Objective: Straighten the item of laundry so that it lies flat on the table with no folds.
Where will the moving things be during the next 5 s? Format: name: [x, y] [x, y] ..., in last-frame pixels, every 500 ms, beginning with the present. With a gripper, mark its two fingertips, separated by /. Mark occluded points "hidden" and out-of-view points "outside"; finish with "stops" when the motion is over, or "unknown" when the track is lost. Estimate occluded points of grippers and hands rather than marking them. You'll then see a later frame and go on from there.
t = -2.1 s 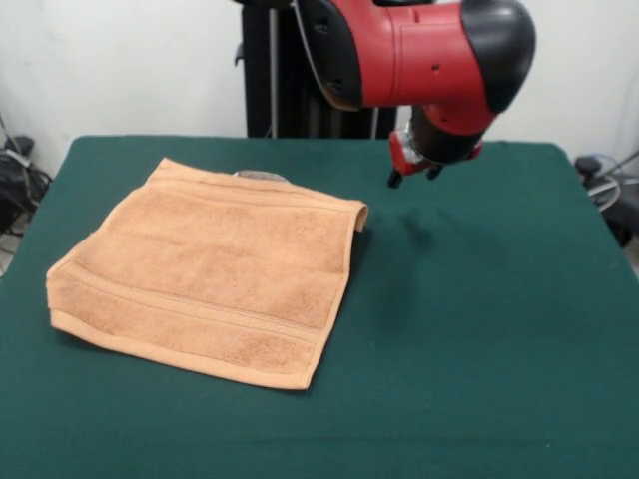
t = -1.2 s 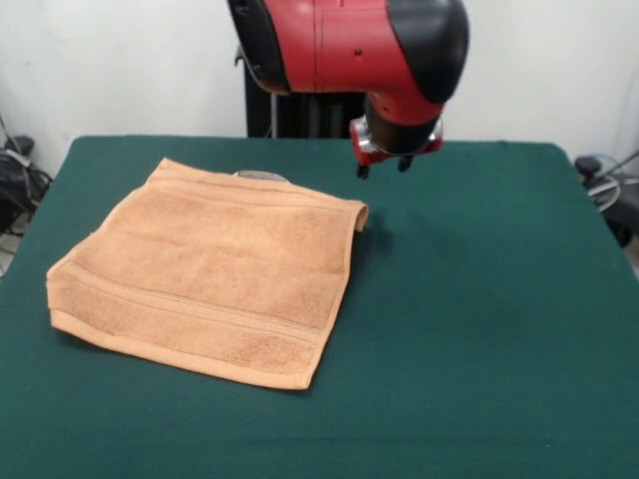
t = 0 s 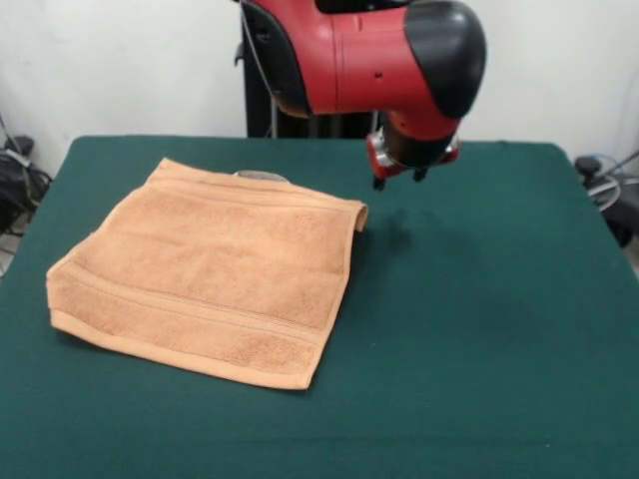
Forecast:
gripper: [412, 177]/[384, 184] [415, 197]/[387, 205] [414, 209]/[386, 217] stops

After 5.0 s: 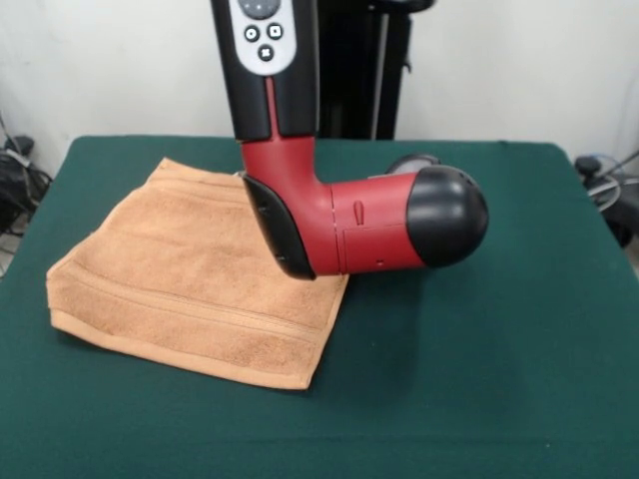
gripper: [416, 211]/[388, 220] [417, 212]/[389, 221] [418, 213]/[390, 223] [421, 216]/[393, 226] [423, 222]/[395, 233] [436, 236]/[407, 247] [460, 276]/[430, 289] [464, 281]/[432, 294] [465, 264]/[434, 278] [461, 246]/[431, 259] [458, 242]/[429, 256]

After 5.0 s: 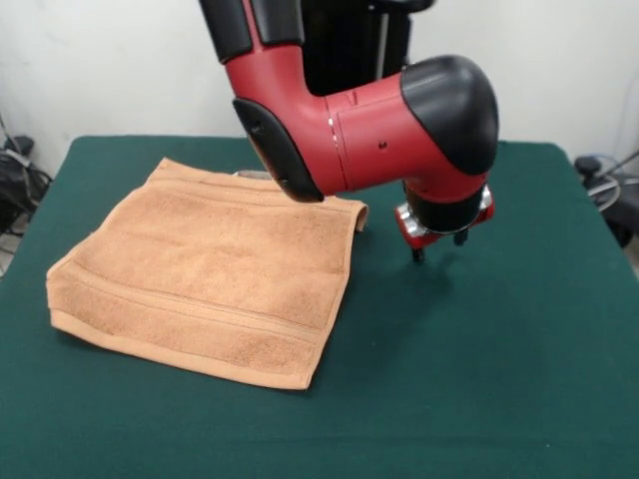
gripper: [458, 243]/[429, 257] [453, 244]/[424, 257] [453, 244]/[424, 257] [454, 244]/[425, 258] [453, 241]/[425, 257] [451, 237]/[425, 256] [450, 236]/[425, 255] [450, 236]/[425, 255] [448, 235]/[423, 255] [446, 233]/[422, 254] [440, 228]/[419, 251]

